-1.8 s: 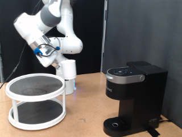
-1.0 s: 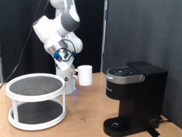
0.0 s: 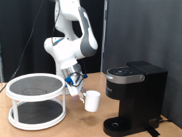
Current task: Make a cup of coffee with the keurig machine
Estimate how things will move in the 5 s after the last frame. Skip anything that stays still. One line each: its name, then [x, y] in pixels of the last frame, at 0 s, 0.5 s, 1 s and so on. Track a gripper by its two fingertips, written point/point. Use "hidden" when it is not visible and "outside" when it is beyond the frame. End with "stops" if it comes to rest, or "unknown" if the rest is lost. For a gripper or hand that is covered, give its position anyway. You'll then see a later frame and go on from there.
white mug: [92, 101] [98, 105] [104, 107] [109, 109] [112, 111] [114, 113] [114, 115] [114, 118] stops
gripper: [82, 97]/[82, 97] [89, 101]/[88, 101] [95, 103]/[95, 103] [99, 105]/[99, 105] [102, 107]/[102, 107] [104, 109]/[104, 109] [104, 109]/[104, 109] [104, 107]/[104, 111] [96, 104]/[96, 111] [92, 99]/[92, 106] [97, 87]/[100, 93]

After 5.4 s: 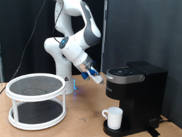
gripper: [98, 78]/[102, 84] [102, 66]/[107, 70] [104, 54]/[109, 56] [105, 46]/[110, 48] [113, 30]/[119, 31] [121, 15]/[128, 15] [114, 26]/[122, 25] [109, 29]/[119, 26] [106, 36]/[116, 36] [107, 36]/[117, 36] [110, 40]/[119, 38]

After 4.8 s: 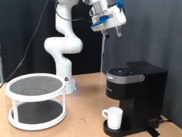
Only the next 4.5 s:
gripper: [109, 38]/[118, 37] [111, 42]/[121, 41] [115, 46]/[127, 46] [115, 52]/[126, 53] [119, 57]/[122, 58] [119, 64]/[119, 64] [118, 68]/[118, 68] [118, 71]/[118, 71] stops

